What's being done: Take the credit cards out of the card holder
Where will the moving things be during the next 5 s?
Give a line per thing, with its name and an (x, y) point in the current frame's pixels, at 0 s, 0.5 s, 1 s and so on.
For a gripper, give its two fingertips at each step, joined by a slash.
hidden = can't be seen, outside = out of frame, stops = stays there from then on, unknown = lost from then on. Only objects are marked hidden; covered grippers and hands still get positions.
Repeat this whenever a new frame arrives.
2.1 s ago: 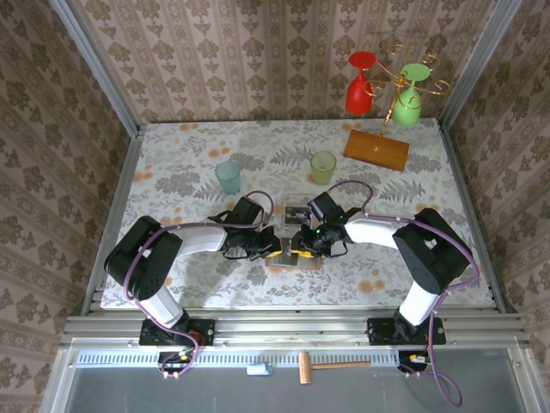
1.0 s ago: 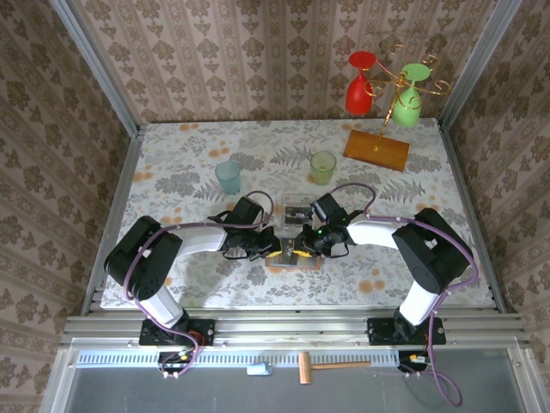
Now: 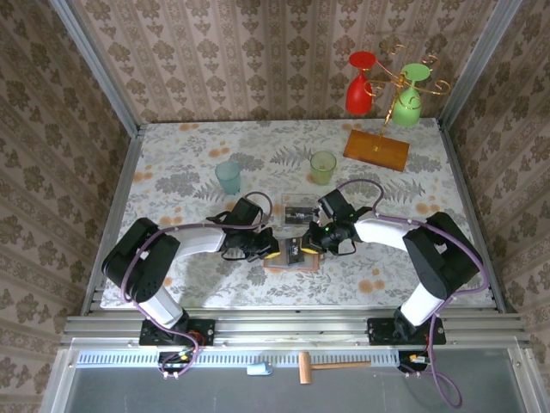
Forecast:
black credit card: (295, 250) (297, 250) (299, 251) (301, 252) (302, 253) (302, 253) (302, 253) (303, 254) (308, 251) (315, 245) (321, 241)
robot's right gripper: (303, 248)/(304, 248) (305, 247)/(306, 247) (307, 248)/(308, 248) (309, 249)/(309, 249) (308, 249)/(311, 250) (307, 250)/(309, 251) (305, 251)/(307, 252) (306, 253)/(307, 253) (310, 251)/(310, 251) (314, 245)/(314, 245) (324, 237)/(324, 237)

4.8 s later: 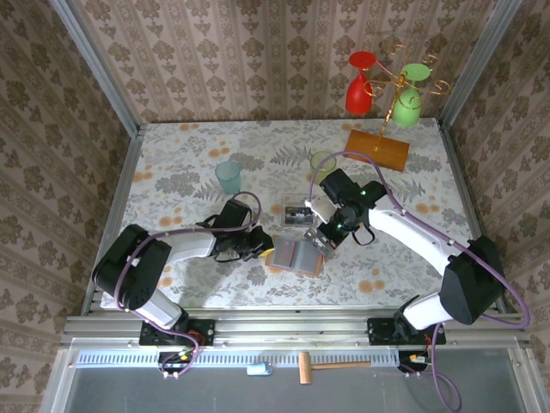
black credit card: (320, 242) (319, 234) (315, 222) (311, 212) (305, 211) (300, 209) (299, 212) stops
robot's left gripper: (272, 249)/(274, 247) (273, 257)/(275, 255) (265, 249)/(267, 247) (251, 242)/(254, 239) (246, 241)/(249, 238) (242, 241)/(245, 238) (242, 241)/(245, 239) (243, 241)/(246, 238) (253, 247)/(256, 244) (265, 244)/(268, 242) (272, 249)/(275, 247)
robot's right gripper: (322, 240)/(322, 240) (323, 237)/(323, 237) (316, 227)/(316, 227) (306, 207)/(306, 207) (302, 200)/(302, 200) (301, 203)/(301, 203) (303, 209)/(303, 207) (306, 209)/(307, 205) (304, 208)/(309, 204) (309, 216)/(314, 217) (301, 229)/(307, 230)

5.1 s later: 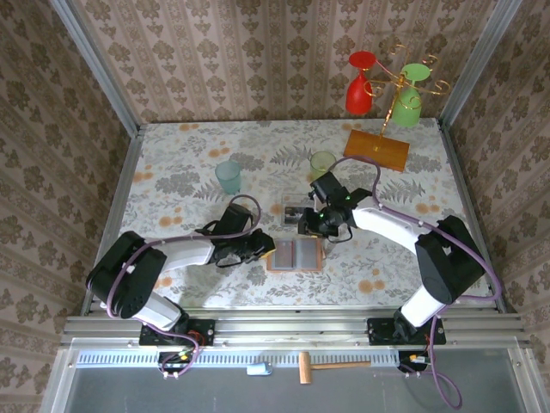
robot's right gripper: (301, 232)/(306, 233) (298, 239)/(304, 240) (296, 243)/(302, 244) (292, 247)/(297, 248) (290, 250)/(294, 251) (287, 253)/(291, 254) (286, 254)/(289, 255) (286, 255)/(290, 256) (286, 255)/(291, 256) (289, 255)/(293, 256) (290, 256)/(295, 257)

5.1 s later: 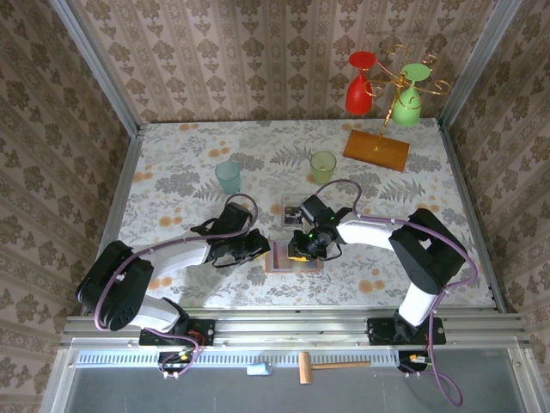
robot's left gripper: (266, 251)/(269, 249) (272, 250)/(276, 247) (275, 253)/(279, 250) (277, 254)/(280, 252) (278, 254)/(280, 253) (279, 255)/(281, 253) (280, 251)/(283, 250) (284, 245)/(286, 244) (292, 244)/(294, 243) (299, 244)/(302, 242) (303, 244)/(309, 240)
robot's right gripper: (290, 256)/(295, 257) (291, 256)/(295, 257) (291, 255)/(295, 256) (292, 256)/(295, 257) (292, 256)/(295, 257) (291, 253)/(295, 254) (295, 247)/(300, 249) (298, 244)/(302, 246) (304, 245)/(308, 247) (307, 245)/(312, 247) (315, 243)/(319, 245)

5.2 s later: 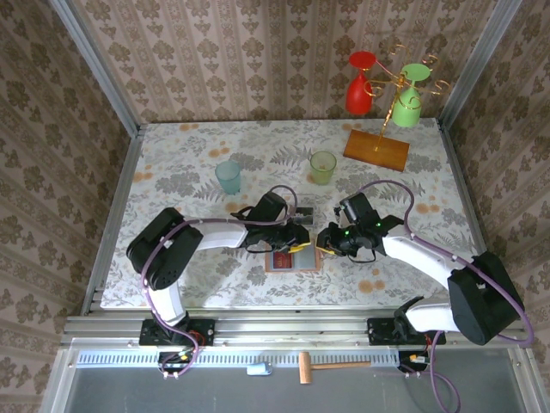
robot's left gripper: (304, 246)/(310, 242) (307, 245)/(313, 241) (303, 244)/(310, 240) (292, 245)/(298, 241) (280, 249)/(286, 245) (278, 249)/(282, 246) (278, 252)/(281, 250) (275, 256)/(278, 255) stops
robot's right gripper: (318, 245)/(322, 247) (319, 245)/(323, 247) (317, 246)/(322, 249) (307, 242)/(312, 244) (293, 245)/(298, 247) (288, 247)/(293, 248) (286, 250)/(291, 252) stops

